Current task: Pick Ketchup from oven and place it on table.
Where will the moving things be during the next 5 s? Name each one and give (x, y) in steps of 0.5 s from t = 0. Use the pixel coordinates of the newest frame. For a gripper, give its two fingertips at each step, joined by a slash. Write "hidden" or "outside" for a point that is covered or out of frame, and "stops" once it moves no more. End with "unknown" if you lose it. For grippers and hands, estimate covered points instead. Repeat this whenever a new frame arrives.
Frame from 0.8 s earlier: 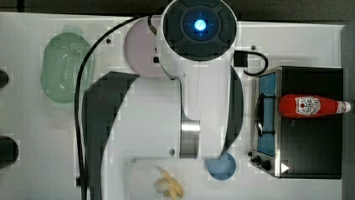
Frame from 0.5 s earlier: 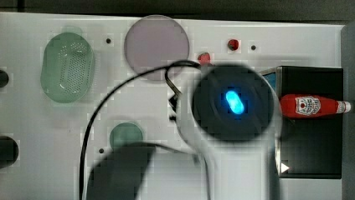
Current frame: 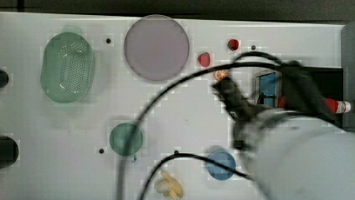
red ketchup bottle: (313, 106) (313, 106) (313, 106) (313, 106) (313, 106) hidden hidden (286, 79) (269, 83) (243, 90) (216, 97)
gripper: (256, 134)/(230, 94) (304, 124)/(293, 87) (331, 137)/(328, 105) (320, 120)/(319, 91) (308, 125)/(306, 98) (302, 116)/(302, 97) (314, 114)/(313, 94) (302, 109)/(294, 83) (212, 92)/(194, 71) (176, 113)/(161, 99) (195, 121)/(184, 108)

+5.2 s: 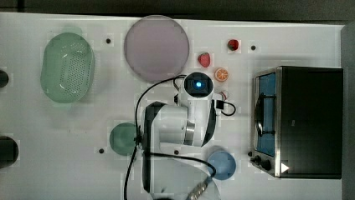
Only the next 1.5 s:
gripper: (195, 122)/(184, 109) (192, 125)/(177, 108) (188, 101)/(169, 80) (199, 66)/(172, 36)

